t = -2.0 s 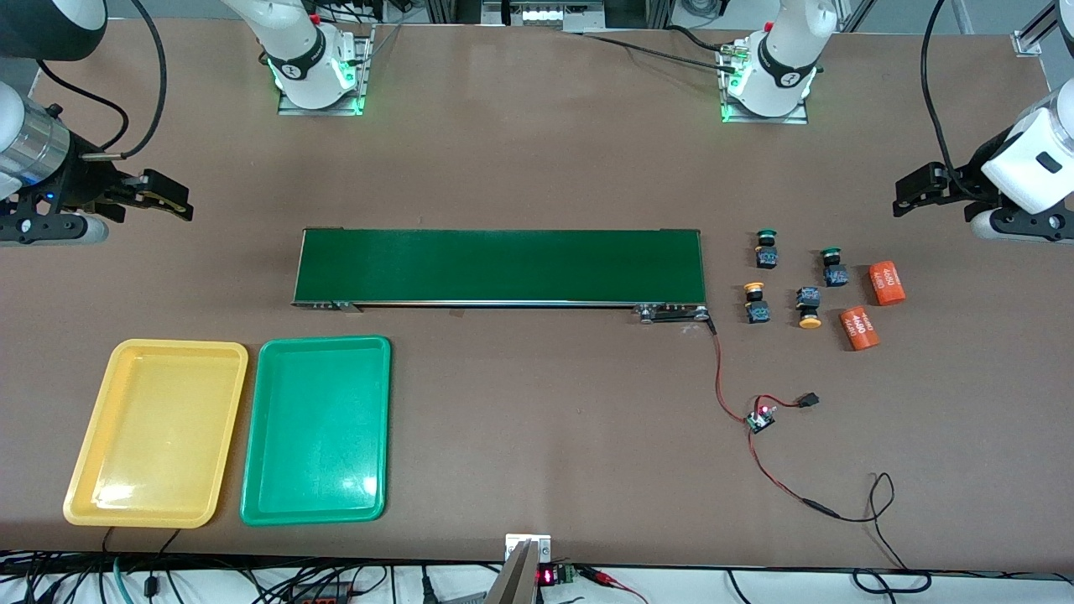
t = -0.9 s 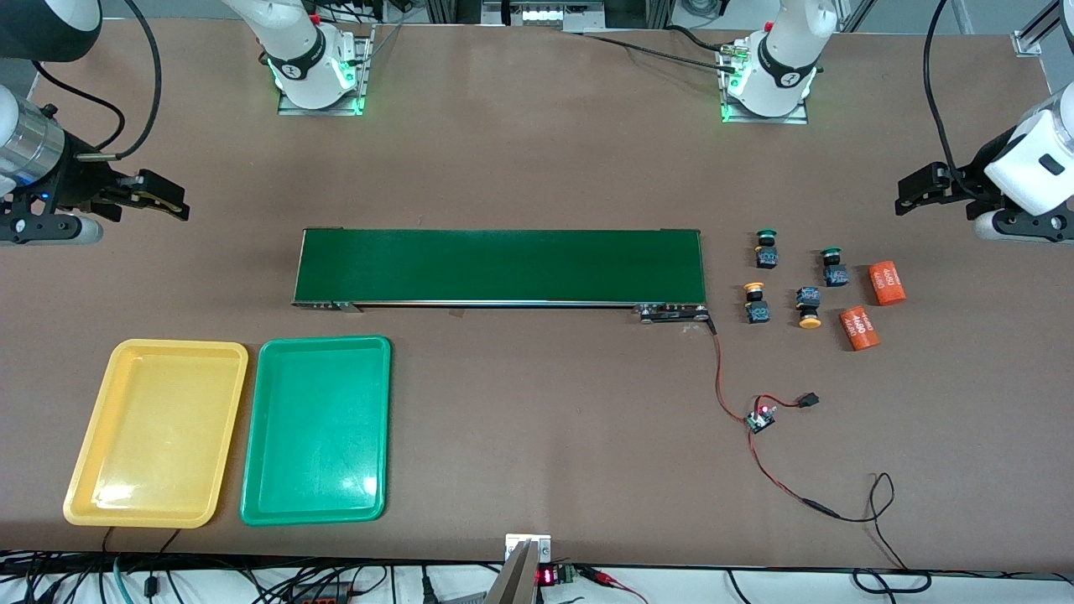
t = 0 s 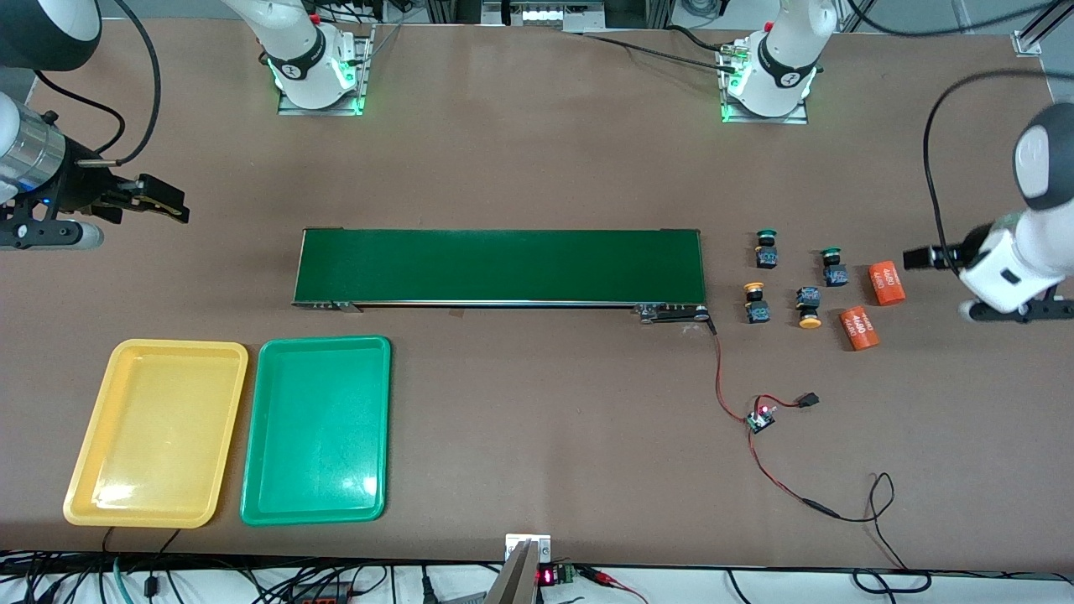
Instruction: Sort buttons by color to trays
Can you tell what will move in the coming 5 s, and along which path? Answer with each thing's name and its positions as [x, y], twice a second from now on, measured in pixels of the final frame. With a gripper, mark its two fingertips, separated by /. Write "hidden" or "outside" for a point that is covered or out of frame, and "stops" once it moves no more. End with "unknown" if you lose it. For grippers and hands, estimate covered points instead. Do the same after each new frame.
orange cylinder: [859, 327] [859, 327] [859, 327] [859, 327] [860, 323] [845, 308] [759, 294] hidden [659, 272] [652, 267] [642, 265]
robot's left gripper: [909, 267]/[968, 264] [875, 315]/[924, 308] [853, 327]/[897, 320] [843, 330]/[880, 322] [849, 324]/[870, 319] [826, 303]/[852, 302] [747, 281]/[772, 291] [673, 261]/[684, 284] [659, 260]/[658, 283] [667, 246]/[666, 289] [746, 254]/[768, 300]
robot's right gripper: [122, 218]/[184, 218] [121, 219]/[182, 218] [110, 222]/[171, 218] [112, 220]/[173, 219] [122, 219]/[182, 217] [143, 222]/[202, 219] stops

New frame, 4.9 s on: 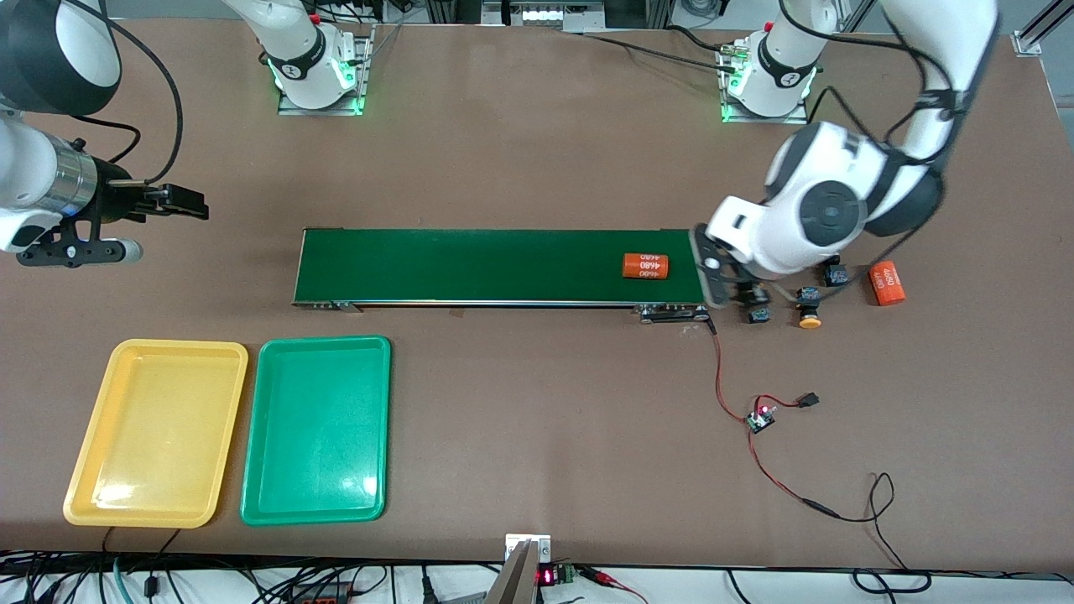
orange cylinder: [644, 265] [635, 265] [626, 265] [616, 265] [606, 265] [595, 265] [585, 265] [575, 265] [565, 265] [555, 265] [544, 265]
orange cylinder: [886, 282] [886, 282] [886, 282] [886, 282] [887, 282] [895, 282] [864, 283] [788, 287] [716, 273] [666, 262] [660, 263]
robot's left gripper: [720, 249]/[734, 296] [818, 265]/[858, 298] [887, 268]/[937, 270] [884, 280]/[928, 273] [867, 285]/[907, 278] [876, 281]/[898, 278] [851, 278]/[876, 280] [784, 270]/[806, 285] [697, 255]/[706, 279] [666, 250]/[668, 274] [666, 243]/[667, 279]

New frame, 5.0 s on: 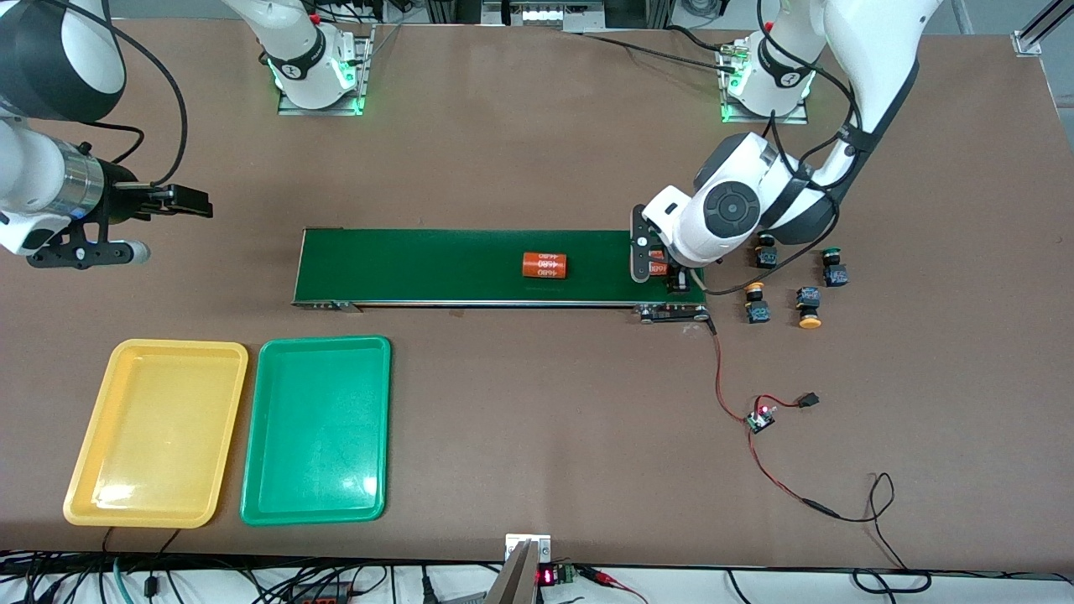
orange cylinder: [544, 265] [534, 265] [524, 265] [514, 265] [504, 265] [493, 265] [484, 265] [474, 265] [463, 265] [452, 265] [442, 265]
orange cylinder: [660, 263] [643, 263] [633, 263] [623, 263] [613, 263] [603, 263] [593, 263] [583, 263] [573, 263] [562, 263] [552, 263]
yellow push button: [755, 302] [755, 302] [755, 302] [755, 302] [755, 302] [754, 302] [765, 294] [698, 274] [662, 264] [652, 261] [642, 260]
robot's left gripper: [666, 243]/[667, 279] [714, 243]/[731, 289] [776, 269]/[817, 296] [748, 289]/[792, 291] [736, 302]/[777, 302] [740, 305]/[759, 305] [756, 298]/[777, 298] [685, 274]/[706, 276] [649, 263]/[672, 264] [658, 267]/[705, 267] [763, 297]/[811, 288]
robot's right gripper: [151, 214]/[208, 212] [151, 214]/[208, 211] [151, 213]/[208, 210] [152, 213]/[209, 210] [152, 213]/[209, 210] [152, 213]/[209, 210] [152, 213]/[209, 210] [152, 213]/[209, 210] [152, 213]/[209, 210] [166, 216]/[221, 212] [231, 187]/[285, 187]

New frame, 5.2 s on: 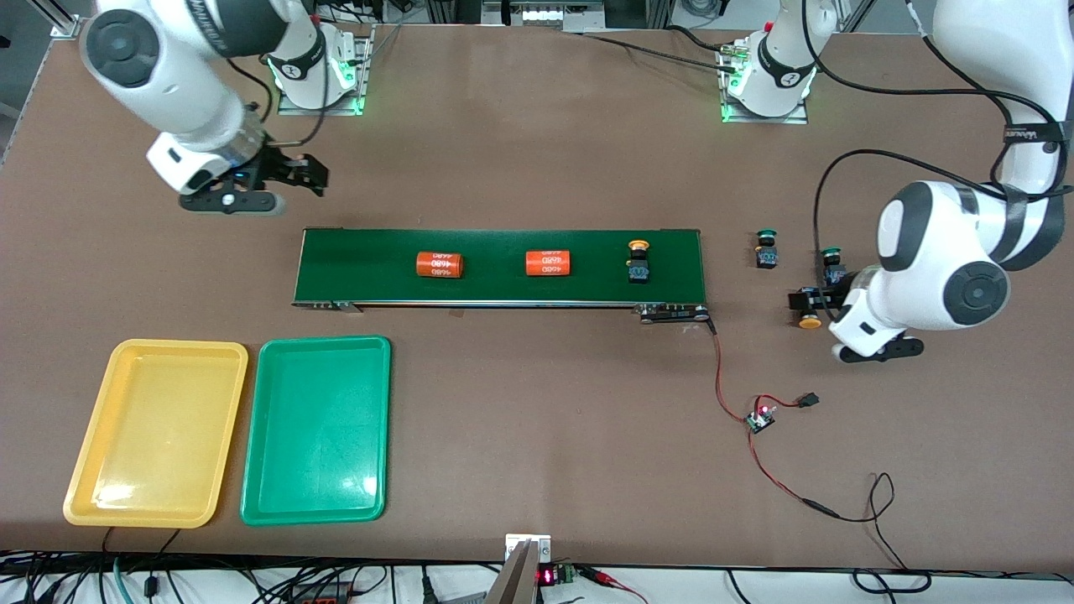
orange cylinder: [438, 265] [428, 265] [419, 265] [410, 265] [400, 265] [390, 265] [382, 265] [372, 264] [362, 264] [352, 263] [341, 263]
orange cylinder: [547, 263] [537, 263] [527, 263] [517, 263] [507, 263] [499, 263] [489, 263] [479, 263] [469, 262] [460, 262] [450, 262]
yellow push button: [638, 260] [628, 260] [618, 260] [608, 260] [600, 260] [590, 260] [580, 260] [571, 260] [562, 260] [552, 260] [541, 260]
yellow push button: [809, 307] [809, 307] [811, 307] [814, 307] [760, 296] [681, 272] [662, 269] [655, 269] [649, 270] [639, 270] [630, 270]
robot's left gripper: [796, 299]/[844, 293] [803, 299]/[847, 299] [790, 297]/[819, 299] [801, 297]/[819, 299] [761, 284]/[780, 287] [673, 260]/[692, 261] [656, 258]/[680, 258] [665, 257]/[712, 254] [742, 262]/[792, 254] [754, 260]/[798, 258] [746, 256]/[787, 261]
robot's right gripper: [265, 191]/[318, 192] [338, 213]/[390, 211] [370, 216]/[420, 214] [371, 218]/[421, 216] [371, 218]/[421, 216] [371, 218]/[421, 216] [370, 218]/[420, 216] [365, 218]/[415, 217] [361, 219]/[412, 218] [403, 217]/[452, 221] [463, 241]/[511, 246]

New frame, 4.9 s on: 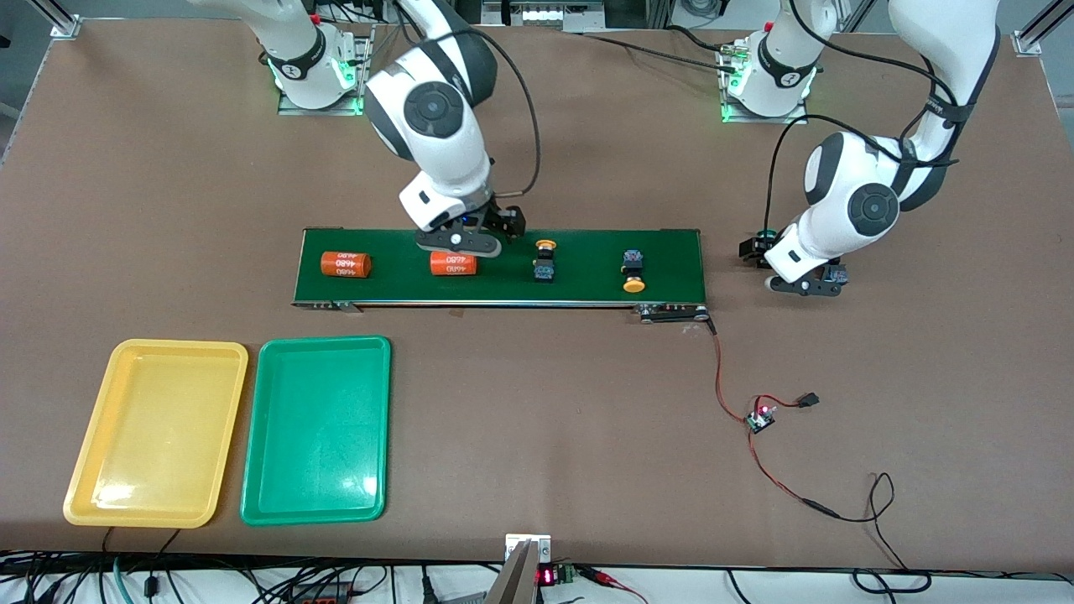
orange cylinder: [344, 263] [334, 263] [324, 263] [315, 263] [306, 263] [295, 262] [274, 263] [253, 265] stops
orange cylinder: [453, 262] [443, 262] [433, 262] [424, 262] [415, 262] hidden hidden [386, 262] [376, 262] [366, 262] [355, 262]
yellow push button: [544, 260] [535, 260] [526, 260] [518, 260] [512, 260] [476, 265] [336, 287] [176, 321] [159, 373] [167, 388] [169, 388]
yellow push button: [633, 270] [623, 270] [613, 270] [604, 270] [594, 270] [584, 270] [575, 270] [565, 270] [554, 270] [544, 270] [534, 270]
green push button: [765, 248] [765, 248] [768, 248] [740, 255] [699, 259] [672, 263] [662, 266] [654, 267] [645, 267] [635, 267] [625, 267]
robot's left gripper: [746, 257]/[788, 261] [743, 253]/[780, 258] [759, 255]/[776, 256] [751, 268]/[770, 269] [686, 261]/[706, 263] [661, 272]/[683, 274] [671, 271]/[718, 274] [764, 274]/[816, 273] [827, 276]/[877, 275] [821, 282]/[866, 283] [817, 276]/[847, 277]
robot's right gripper: [459, 233]/[506, 239] [461, 250]/[508, 256] [475, 254]/[522, 260] [481, 260]/[526, 266] [489, 264]/[519, 267] [482, 269]/[503, 270] [284, 297]/[309, 297] [162, 324]/[185, 322] [145, 382]/[168, 379] [140, 392]/[175, 387] [152, 356]/[202, 349]

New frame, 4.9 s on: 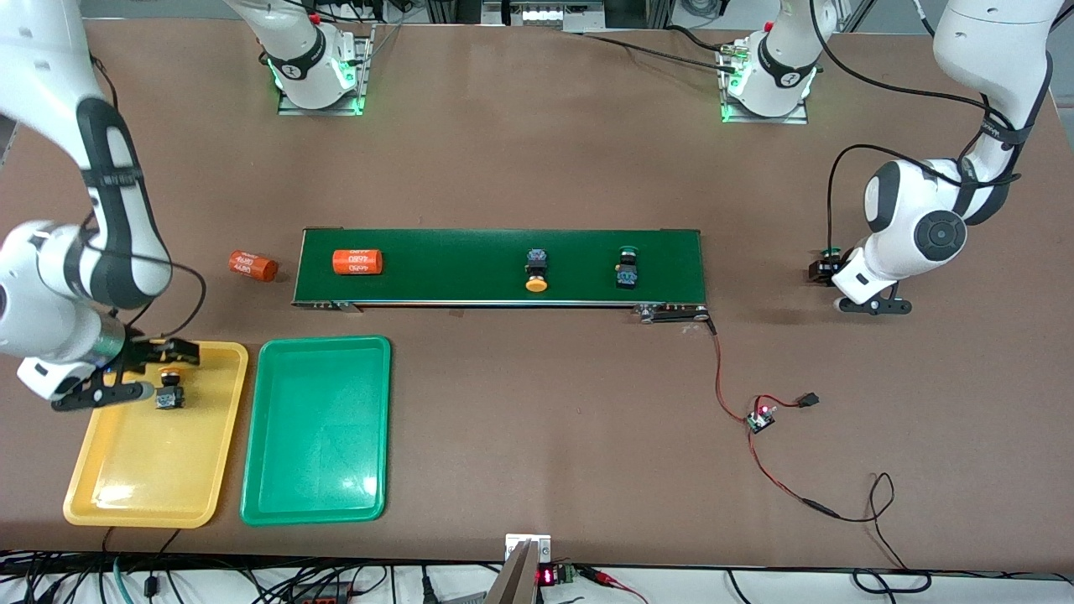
orange cylinder: [356, 262] [346, 262] [336, 262] [326, 262] [315, 262] [304, 262] [293, 262] [267, 292] [267, 316] [270, 327] [270, 327]
yellow push button: [535, 270] [526, 270] [515, 270] [504, 270] [493, 270] [484, 270] [474, 270] [452, 284] [347, 324] [208, 359] [177, 389]
green push button: [626, 267] [616, 267] [606, 267] [595, 267] [584, 267] [575, 267] [563, 267] [553, 267] [542, 267] [534, 267] [522, 267]
green push button: [832, 267] [828, 267] [802, 269] [735, 272] [681, 269] [663, 265] [655, 265] [646, 265] [636, 265] [626, 265] [614, 265]
robot's left gripper: [815, 277]/[850, 277] [827, 281]/[846, 282] [809, 284]/[830, 288] [723, 284]/[744, 289] [673, 275]/[692, 278] [658, 271]/[701, 276] [707, 276]/[758, 277] [807, 256]/[865, 257] [859, 215]/[926, 218] [887, 219]/[957, 223] [908, 210]/[980, 217]
robot's right gripper: [145, 368]/[195, 360] [213, 270]/[265, 270] [334, 243]/[383, 250] [421, 238]/[467, 244] [451, 245]/[495, 254] [452, 259]/[497, 263] [465, 267]/[493, 267] [456, 277]/[475, 279] [352, 318]/[373, 320] [204, 352]/[226, 350] [172, 383]/[193, 379]

